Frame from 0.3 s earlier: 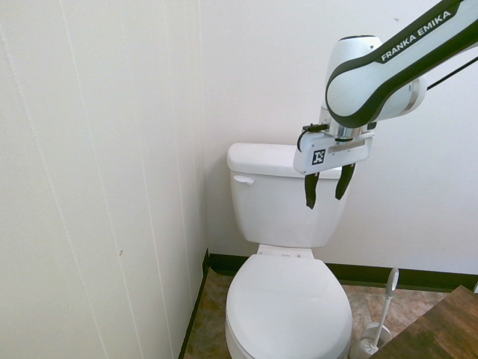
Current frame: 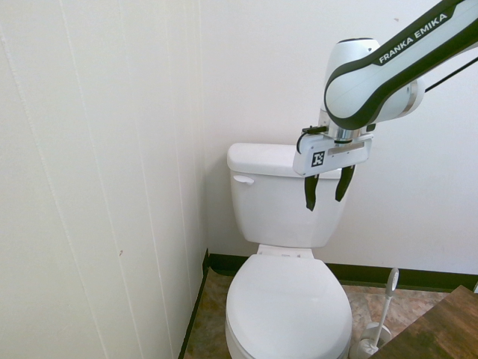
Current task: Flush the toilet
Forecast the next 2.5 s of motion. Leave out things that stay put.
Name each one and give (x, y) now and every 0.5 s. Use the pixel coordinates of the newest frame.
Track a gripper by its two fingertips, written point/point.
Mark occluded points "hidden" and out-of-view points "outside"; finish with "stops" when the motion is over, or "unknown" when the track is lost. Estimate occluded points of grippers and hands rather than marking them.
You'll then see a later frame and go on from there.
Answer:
robot gripper: (311, 211)/(338, 201) (271, 199)/(299, 191) (244, 184)/(269, 180) (238, 178)/(256, 176) (240, 179)/(248, 178) (242, 180)/(244, 180)

